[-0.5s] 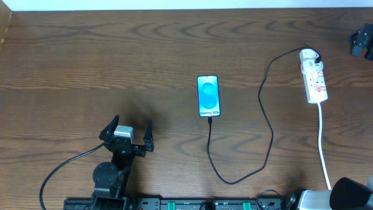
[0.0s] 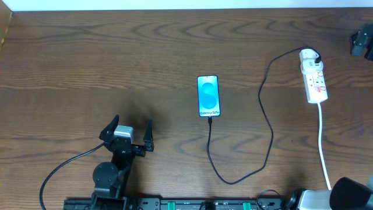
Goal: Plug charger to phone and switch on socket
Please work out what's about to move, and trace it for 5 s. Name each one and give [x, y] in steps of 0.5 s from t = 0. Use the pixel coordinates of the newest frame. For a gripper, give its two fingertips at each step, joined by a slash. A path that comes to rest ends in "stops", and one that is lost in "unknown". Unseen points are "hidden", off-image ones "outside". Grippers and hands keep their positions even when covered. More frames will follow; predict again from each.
robot's right gripper: [353, 35]/outside [353, 35]/outside [353, 35]/outside [353, 35]/outside [352, 35]/outside [327, 31]/[362, 36] [286, 70]/[318, 68] [278, 106]/[310, 103] [273, 119]/[302, 116] [276, 119]/[308, 118] [273, 119]/[305, 115]

